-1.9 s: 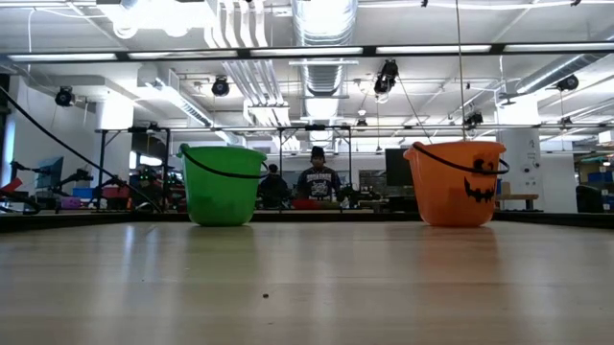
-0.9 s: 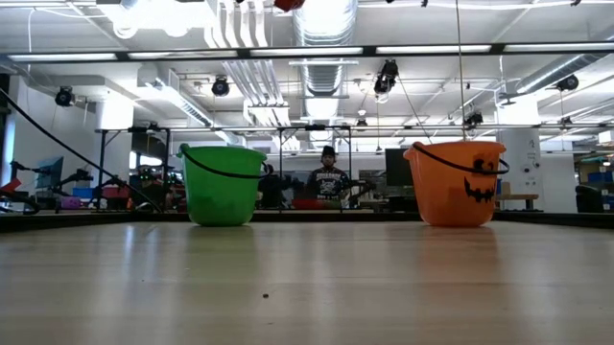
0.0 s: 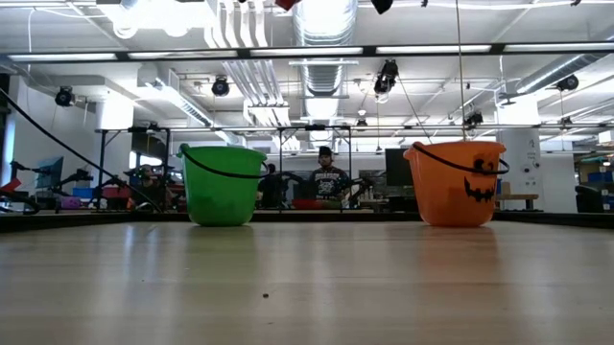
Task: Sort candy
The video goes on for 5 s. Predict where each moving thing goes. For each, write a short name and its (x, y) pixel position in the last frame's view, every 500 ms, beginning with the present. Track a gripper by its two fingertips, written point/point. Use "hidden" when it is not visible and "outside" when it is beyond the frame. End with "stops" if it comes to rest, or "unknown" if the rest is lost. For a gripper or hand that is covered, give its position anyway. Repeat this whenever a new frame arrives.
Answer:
red wrapped candy: (288, 2) (324, 11) (396, 69) (417, 83) (438, 97) hidden hidden hidden hidden hidden hidden
robot's left gripper: outside (274, 8)/(275, 8) (244, 21)/(245, 20) (230, 35)/(230, 34) (229, 35)/(229, 34) (229, 35)/(229, 34) (209, 39)/(209, 38) (163, 35)/(164, 33) (152, 68)/(153, 66) (152, 97)/(153, 95) (161, 114)/(162, 112)
robot's right gripper: outside (329, 3)/(330, 4) (402, 56)/(403, 57) (428, 82)/(429, 82) (437, 91)/(439, 91) (434, 92)/(443, 91) (434, 88)/(443, 88) (439, 61)/(447, 65) (435, 53)/(443, 58) stops

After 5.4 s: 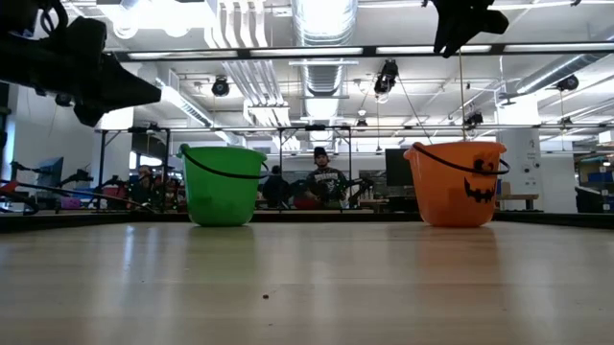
robot's right gripper: (436, 53)/(443, 57) (442, 54)/(449, 58) (452, 45)/(458, 48) outside outside (520, 3)/(519, 12) (483, 40)/(482, 47) (470, 76)/(469, 82) (471, 89)/(469, 96) (472, 99)/(469, 106) (472, 104)/(469, 110)

